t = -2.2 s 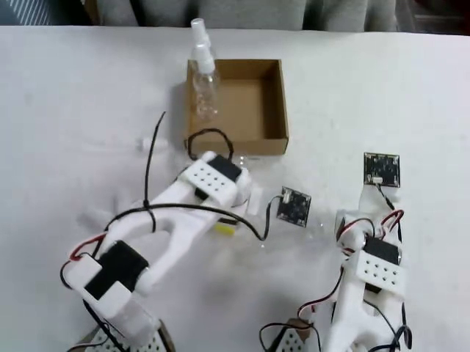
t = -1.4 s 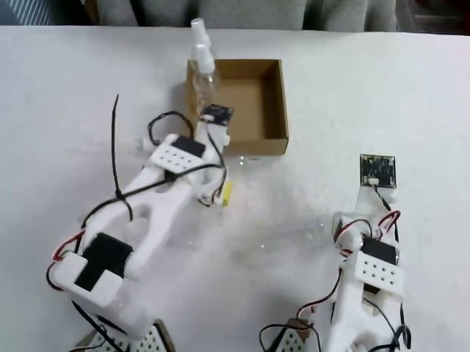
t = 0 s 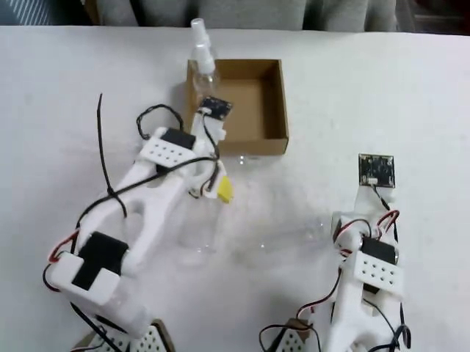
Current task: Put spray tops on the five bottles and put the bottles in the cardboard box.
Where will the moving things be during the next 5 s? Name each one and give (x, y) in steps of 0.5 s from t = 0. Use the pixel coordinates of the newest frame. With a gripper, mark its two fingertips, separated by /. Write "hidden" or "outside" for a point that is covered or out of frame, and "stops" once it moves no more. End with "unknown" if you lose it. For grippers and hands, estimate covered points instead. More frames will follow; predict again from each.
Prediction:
left gripper: (229, 203)/(187, 192) (231, 210)/(186, 199) (222, 203)/(191, 195) (204, 191)/(183, 185) (147, 162)/(124, 161) (96, 177)/(74, 179) (109, 202)/(87, 201) (113, 210)/(90, 207) (115, 230)/(93, 226) (116, 249)/(95, 245) (118, 262)/(96, 257)

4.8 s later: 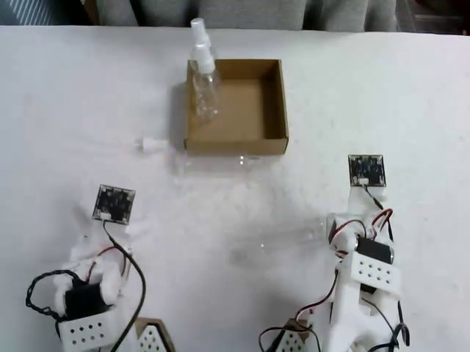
left gripper: (117, 261)/(96, 257) (119, 263)/(95, 257) (120, 264)/(94, 257) (120, 264)/(93, 257) (115, 262)/(86, 256) (96, 262)/(64, 258) (90, 273)/(67, 256) (83, 284)/(70, 254) (78, 286)/(66, 253) (79, 283)/(70, 250) (81, 280)/(74, 247)

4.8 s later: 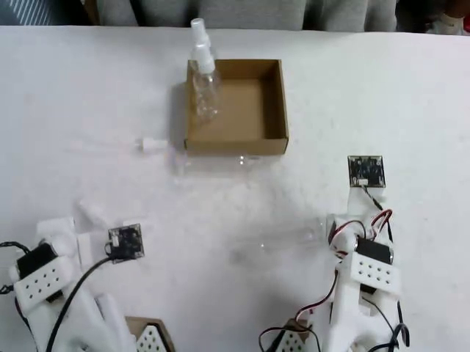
clear plastic bottle: hidden hidden (62, 254) (63, 253) (65, 246) (64, 218) (62, 186) (67, 156) (100, 150) (138, 151) (147, 131)
clear plastic bottle: (286, 237) (286, 237) (286, 237) (286, 237) (286, 237) (286, 237) (286, 237) (286, 237) (286, 237) (283, 237) (270, 236)
left gripper: (81, 281)/(73, 247) (82, 279)/(75, 246) (84, 274)/(75, 242) (87, 276)/(73, 240) (92, 271)/(67, 233) (101, 228)/(60, 211) (95, 190)/(55, 189) (89, 140)/(56, 151) (125, 135)/(85, 142) (167, 139)/(125, 138) (174, 122)/(134, 120)
right gripper: (350, 238)/(360, 239) (350, 238)/(360, 239) (350, 238)/(360, 239) (350, 238)/(360, 239) (350, 238)/(360, 239) (350, 238)/(360, 239) (350, 238)/(360, 239) (350, 238)/(360, 239) (346, 236)/(356, 237) (328, 227)/(339, 227) (265, 202)/(274, 200)

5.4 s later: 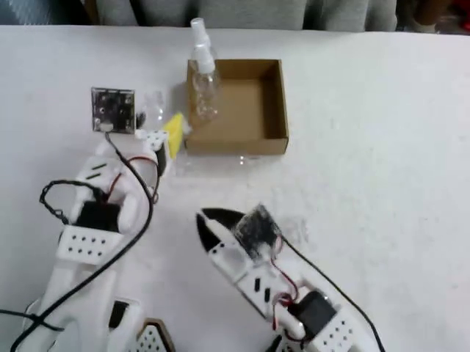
clear plastic bottle: (155, 121) (173, 135) (183, 159) (182, 171) (142, 163) (84, 154) (45, 145) (16, 133) (33, 133) (49, 133) (75, 141)
white spray top: hidden hidden hidden hidden (131, 226) (131, 226) (131, 226) (131, 226) (166, 202) (201, 178) (222, 164)
left gripper: (181, 113)/(142, 113) (201, 128)/(160, 127) (214, 151)/(169, 145) (214, 163)/(167, 155) (171, 149)/(129, 150) (106, 137)/(71, 149) (55, 123)/(31, 140) (13, 101)/(0, 121) (37, 107)/(18, 123) (61, 112)/(35, 125) (92, 126)/(62, 135)
right gripper: (197, 213)/(202, 209) (183, 217)/(189, 213) (187, 218)/(191, 213) (192, 217)/(196, 211) (207, 217)/(212, 212) (217, 214)/(222, 210) (190, 224)/(196, 212) (143, 243)/(151, 219) (175, 220)/(184, 201) (208, 197)/(218, 183) (256, 196)/(268, 187)

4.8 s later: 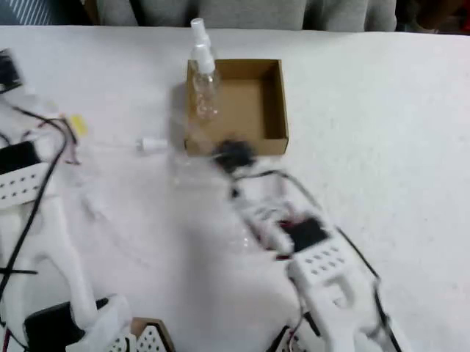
clear plastic bottle: (59, 133) (99, 153) (140, 172) (148, 175) stops
white spray top: (222, 164) hidden hidden hidden hidden (405, 246) hidden hidden (418, 225) (415, 222) (417, 218)
left gripper: (75, 115)/(46, 126) (118, 142)/(87, 148) (161, 169)/(128, 170) (170, 172)/(137, 173) (171, 170)/(137, 172) (171, 170)/(136, 171) (169, 168)/(134, 171) (169, 168)/(134, 171) (170, 168)/(134, 171) (170, 168)/(134, 171) (170, 172)/(136, 173)
right gripper: (227, 183)/(239, 172) (299, 216)/(312, 209) (372, 249)/(386, 246) (386, 265)/(401, 264) (389, 271)/(404, 270) (406, 258)/(419, 258) (429, 246)/(437, 256) (431, 231)/(437, 243) (429, 217)/(433, 232) (422, 214)/(428, 229) (418, 209)/(427, 223)

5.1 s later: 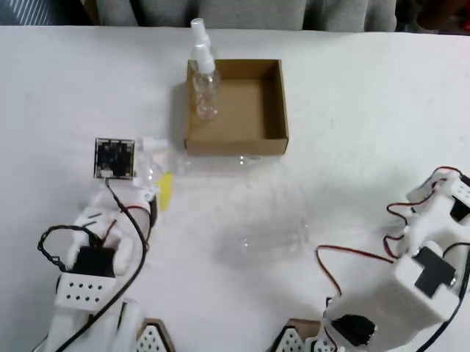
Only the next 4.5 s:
clear plastic bottle: (149, 175) (149, 175) (150, 176) (153, 180) (151, 176) (151, 156) (190, 184) (207, 204) stops
white spray top: (417, 216) (423, 202) hidden hidden (331, 168) (332, 112) (309, 99) (295, 104) (253, 106) (250, 106)
clear plastic bottle: (269, 235) (269, 235) (267, 235) (261, 232) stops
left gripper: (170, 173)/(137, 173) (170, 173)/(137, 173) (172, 174)/(138, 174) (175, 177)/(142, 176) (173, 171)/(138, 170) (178, 148)/(138, 147) (223, 175)/(180, 161) (238, 196)/(200, 177) (236, 199)/(199, 181) (236, 199)/(199, 181)
right gripper: (417, 208)/(427, 221) (420, 197)/(432, 208) (360, 181)/(375, 185) (324, 181)/(338, 182) (321, 170)/(339, 170) (316, 112)/(342, 113) (291, 98)/(322, 96) (274, 105)/(309, 98) (230, 108)/(269, 98) (227, 109)/(265, 99)

